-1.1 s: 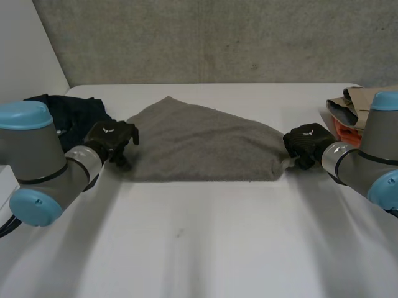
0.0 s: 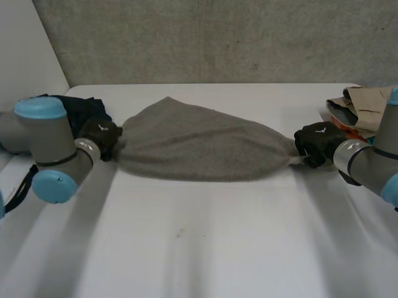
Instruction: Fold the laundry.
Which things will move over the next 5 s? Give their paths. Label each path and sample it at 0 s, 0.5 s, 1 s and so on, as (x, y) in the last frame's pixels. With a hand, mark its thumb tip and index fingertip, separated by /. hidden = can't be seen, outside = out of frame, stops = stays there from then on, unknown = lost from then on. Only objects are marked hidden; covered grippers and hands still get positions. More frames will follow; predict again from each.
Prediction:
gray towel: (200, 145) (216, 154) (218, 157) (219, 155) (219, 114) (219, 72) (219, 31) (204, 102) (205, 150) (206, 150) (208, 150)
left robot hand: (112, 156)/(119, 143) (120, 139)/(123, 131) (139, 163)/(143, 153) (146, 145)/(150, 134) outside outside outside (118, 135)/(121, 122) (118, 192)/(123, 171) (118, 194)/(125, 171) (131, 179)/(133, 169)
right robot hand: (306, 161)/(301, 153) (313, 130)/(310, 110) (277, 106)/(275, 56) (293, 181)/(275, 147) outside outside outside (314, 109)/(308, 97) (314, 168)/(309, 157) (318, 168)/(313, 158) (324, 165)/(319, 155)

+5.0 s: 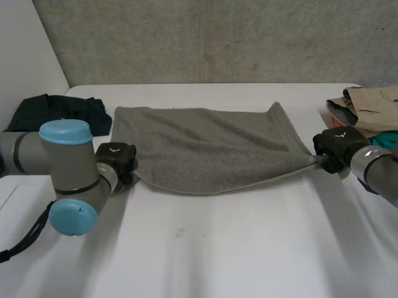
gray towel: (208, 150) (223, 204) (221, 199) (219, 193) (219, 188) (226, 181) (222, 160) (206, 89) (205, 40) (211, 132) (215, 188)
left robot hand: (131, 179)/(133, 169) (110, 233)/(113, 223) (115, 238)/(121, 224) (119, 243)/(128, 226) (122, 241)/(134, 223) (119, 215)/(130, 199) (95, 152)/(102, 141) (78, 77)/(83, 67) (68, 56)/(74, 46) (89, 141)/(98, 128) (102, 192)/(113, 178)
right robot hand: (324, 165)/(319, 155) (371, 222)/(349, 212) (357, 206)/(340, 196) (342, 190)/(330, 180) (330, 178)/(323, 167) (330, 178)/(322, 166) (346, 129)/(337, 118) (346, 61)/(338, 52) (343, 42)/(337, 35) (340, 131)/(329, 123) (338, 185)/(324, 176)

